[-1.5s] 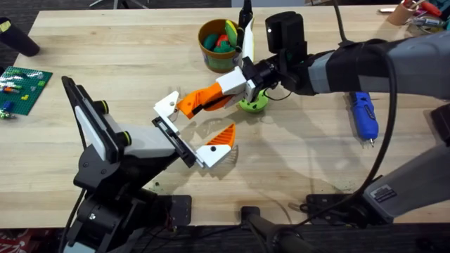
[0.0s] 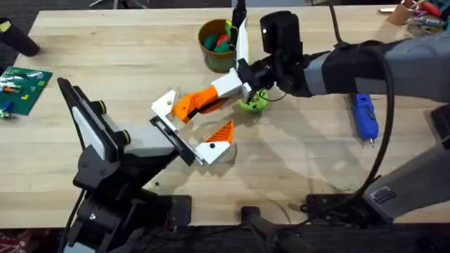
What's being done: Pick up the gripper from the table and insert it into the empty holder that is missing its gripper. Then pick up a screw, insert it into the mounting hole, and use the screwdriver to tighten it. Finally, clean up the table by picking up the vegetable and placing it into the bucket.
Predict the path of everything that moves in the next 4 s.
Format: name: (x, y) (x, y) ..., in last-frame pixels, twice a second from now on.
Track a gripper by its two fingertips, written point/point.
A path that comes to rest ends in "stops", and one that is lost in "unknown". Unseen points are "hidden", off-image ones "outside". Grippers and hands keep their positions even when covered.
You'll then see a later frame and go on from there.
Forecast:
left gripper: (228, 97)/(233, 119) (224, 95)/(231, 118) (221, 95)/(230, 116) (218, 95)/(229, 115) (215, 95)/(230, 116) (212, 96)/(231, 117) (212, 96)/(231, 117) (213, 98)/(232, 119) (214, 98)/(238, 129)
right gripper: (172, 110)/(175, 115) (170, 110)/(174, 115) (168, 110)/(171, 115) (166, 111)/(169, 115) (165, 111)/(169, 115) (165, 110)/(168, 115) (165, 110)/(168, 115) (166, 111)/(169, 115) (171, 98)/(174, 104)

